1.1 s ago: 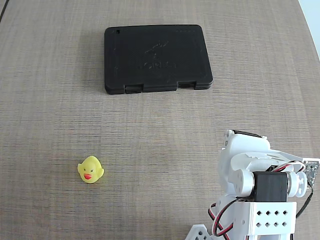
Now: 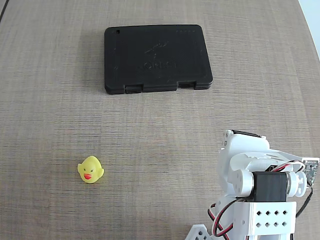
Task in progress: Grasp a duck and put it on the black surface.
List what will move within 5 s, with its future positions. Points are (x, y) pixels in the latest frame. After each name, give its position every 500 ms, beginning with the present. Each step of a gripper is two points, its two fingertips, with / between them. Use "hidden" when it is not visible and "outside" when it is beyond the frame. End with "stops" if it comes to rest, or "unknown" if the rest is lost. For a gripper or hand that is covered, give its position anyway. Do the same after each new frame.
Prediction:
gripper: (228, 150)/(228, 150) (223, 112)/(223, 112) (138, 105)/(131, 87) (107, 147)/(81, 114) (120, 164)/(92, 134) (112, 180)/(79, 153) (117, 188)/(85, 163) (118, 189)/(89, 166) (99, 189)/(85, 179) (99, 189)/(86, 180) (100, 182)/(94, 178)

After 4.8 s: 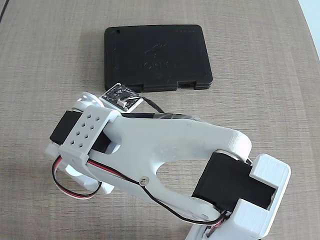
yellow rubber duck: hidden hidden (125, 109) (138, 80) (150, 51) (146, 50) stops
gripper: (101, 185)/(89, 176) (100, 182)/(97, 179) (123, 108)/(122, 104) (146, 48)/(145, 44) (151, 53)/(150, 50) (163, 52)/(160, 33) (186, 39)/(185, 34) (235, 83)/(236, 83) (244, 115)/(245, 115) (239, 131)/(239, 131) (237, 141)/(237, 140)

